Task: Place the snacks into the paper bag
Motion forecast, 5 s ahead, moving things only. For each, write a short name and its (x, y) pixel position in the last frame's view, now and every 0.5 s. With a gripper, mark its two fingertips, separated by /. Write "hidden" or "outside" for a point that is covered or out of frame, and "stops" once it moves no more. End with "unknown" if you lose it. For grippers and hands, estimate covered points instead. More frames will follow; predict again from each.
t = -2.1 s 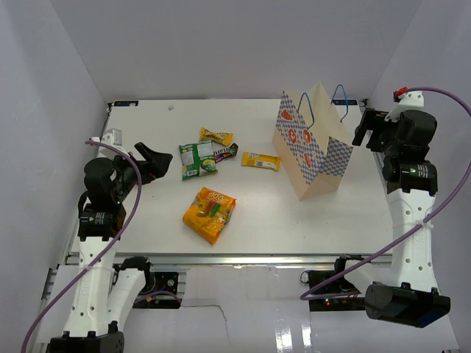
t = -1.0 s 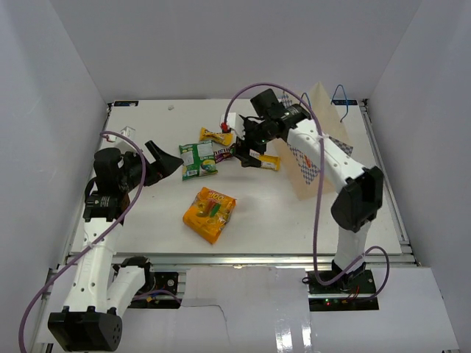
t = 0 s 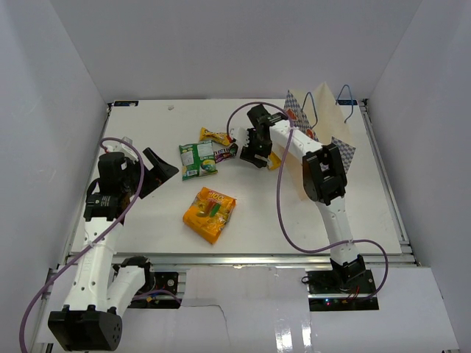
yellow snack bar: (263, 157) (264, 158) (264, 159) (263, 157) (266, 121) (293, 102) (315, 104) hidden hidden hidden hidden
robot's left gripper: (160, 182)/(177, 169) (160, 182)/(177, 169) (160, 182)/(177, 169) (160, 182)/(177, 169) (161, 183)/(177, 169) (163, 180)/(180, 167) (162, 180)/(179, 167) (139, 168)/(156, 151) (130, 173)/(144, 162) (129, 177)/(144, 168) (144, 174)/(148, 172)
robot's right gripper: (259, 167)/(263, 151) (260, 158)/(271, 144) (258, 163)/(267, 154) (259, 168)/(261, 164) (258, 132)/(259, 128) (324, 65)/(327, 61) (316, 96)/(325, 88) (297, 89)/(307, 71) (251, 164)/(252, 146) (250, 165)/(252, 148) (246, 165)/(248, 149)

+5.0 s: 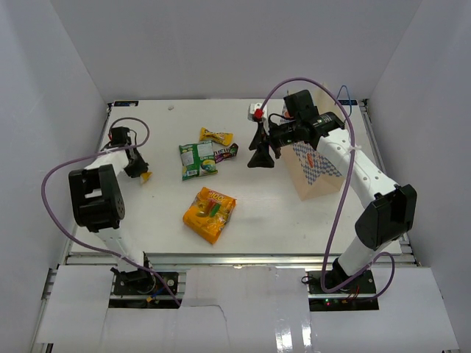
yellow snack bar: (138, 171) (201, 163) (210, 170) (212, 173) (233, 132) (293, 75) (315, 94) hidden hidden hidden hidden
robot's left gripper: (142, 174)/(146, 171) (201, 169)/(205, 169) (213, 173)/(216, 174) (209, 175)/(215, 176) (198, 169)/(213, 174) (192, 178)/(210, 178) (194, 172)/(212, 173) (204, 153)/(223, 156) (214, 143)/(229, 150) (222, 147)/(235, 157) (226, 151)/(229, 154)
robot's right gripper: (247, 165)/(248, 149) (218, 158)/(227, 155) (200, 160)/(211, 165) (204, 167)/(207, 168) (216, 134)/(218, 131) (282, 70)/(286, 65) (310, 84)/(315, 81) (311, 104)/(325, 94) (314, 95)/(326, 69) (298, 120)/(304, 98) (285, 130)/(289, 109)

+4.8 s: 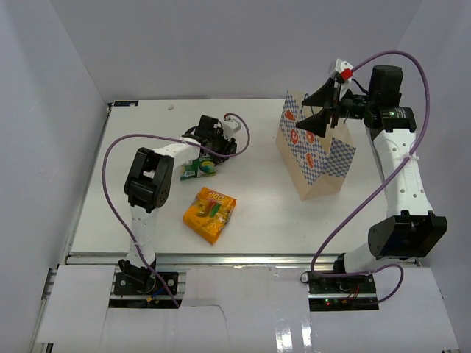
purple and brown candy packet: (224, 154) (227, 149) (226, 155) (225, 160) (224, 161) (224, 161) (226, 145) (288, 77) (313, 96) hidden hidden
robot's left gripper: (223, 153)/(229, 158) (232, 146)/(235, 148) (234, 157)/(236, 157) (228, 157)/(231, 157) (227, 160)/(229, 160) (226, 158)/(230, 158) (218, 157)/(228, 161) (205, 160)/(219, 160) (204, 164)/(218, 159) (209, 143)/(221, 128) (215, 143)/(222, 124)
robot's right gripper: (295, 124)/(301, 103) (259, 146)/(262, 126) (237, 158)/(249, 146) (228, 146)/(244, 146) (215, 144)/(230, 145) (217, 150)/(220, 150) (217, 139)/(218, 139) (280, 61)/(281, 60) (313, 82)/(315, 81) (312, 97)/(329, 86) (318, 93)/(341, 76)

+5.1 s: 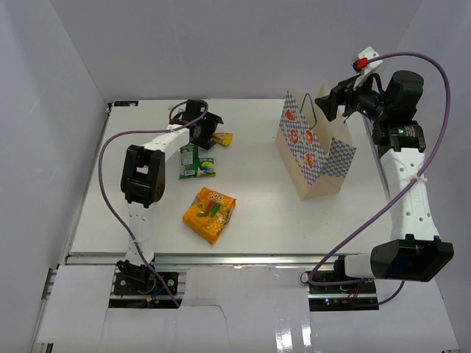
yellow M&M's packet: (216, 137) (218, 135) (219, 135) (224, 135) (230, 155) (230, 159) (227, 152) (281, 85) (314, 88) hidden hidden
robot's left gripper: (213, 142)/(221, 123) (213, 140)/(218, 127) (214, 136)/(216, 134) (223, 136)/(225, 136) (230, 156)/(231, 156) (229, 158)/(231, 159) (223, 157)/(232, 160) (210, 170)/(225, 175) (197, 178)/(216, 178) (178, 167)/(198, 160) (179, 164)/(198, 158)
robot's right gripper: (316, 99)/(338, 83) (314, 102)/(335, 89) (306, 103)/(323, 85) (252, 123)/(261, 102) (230, 141)/(245, 140) (222, 150)/(229, 151) (221, 146)/(224, 145) (260, 81)/(263, 77) (318, 75)/(323, 72) (313, 101)/(331, 91) (300, 107)/(315, 82)

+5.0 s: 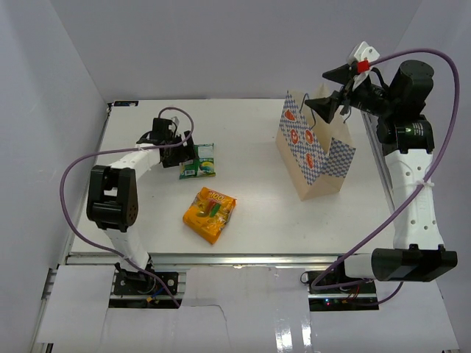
green snack bag: (197, 161) (197, 161) (200, 161) (208, 164) (213, 165) (213, 162) (232, 104) (316, 55) (322, 100) hidden hidden
robot's left gripper: (179, 163)/(198, 158) (183, 165)/(197, 162) (197, 167)/(198, 167) (208, 165)/(209, 165) (210, 167)/(211, 167) (205, 167)/(212, 164) (190, 162)/(204, 168) (190, 177)/(205, 180) (188, 182)/(204, 184) (195, 192)/(213, 194) (204, 192)/(222, 197)
robot's right gripper: (305, 100)/(322, 75) (276, 139)/(282, 116) (233, 164)/(240, 151) (220, 159)/(234, 161) (210, 154)/(219, 156) (211, 153)/(212, 153) (228, 102)/(229, 101) (320, 47)/(322, 45) (322, 99)/(324, 97) (319, 97)/(336, 85) (296, 120)/(312, 97)

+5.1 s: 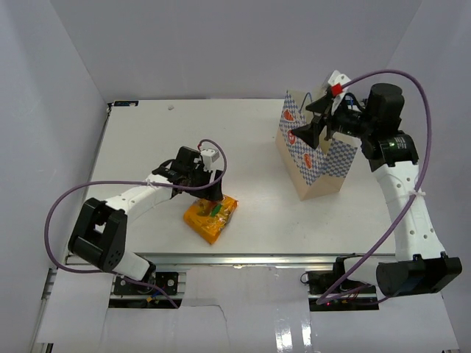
orange snack bag: (210, 215) (210, 212) (211, 204) (216, 190) (216, 183) (218, 176) (221, 156) (256, 80) (324, 61) (323, 108) (328, 141)
robot's left gripper: (205, 192)/(222, 198) (217, 197)/(219, 198) (214, 190)/(215, 190) (215, 173)/(216, 173) (215, 167)/(216, 167) (212, 160)/(216, 158) (196, 135)/(209, 134) (179, 137)/(198, 139) (180, 152)/(199, 154) (181, 159)/(199, 161) (181, 162)/(199, 164)
robot's right gripper: (290, 130)/(305, 108) (264, 172)/(270, 152) (243, 187)/(249, 173) (225, 169)/(240, 167) (220, 174)/(236, 172) (222, 172)/(225, 171) (227, 157)/(228, 155) (270, 77)/(272, 72) (332, 72)/(337, 69) (327, 112)/(332, 109) (326, 90)/(354, 74)

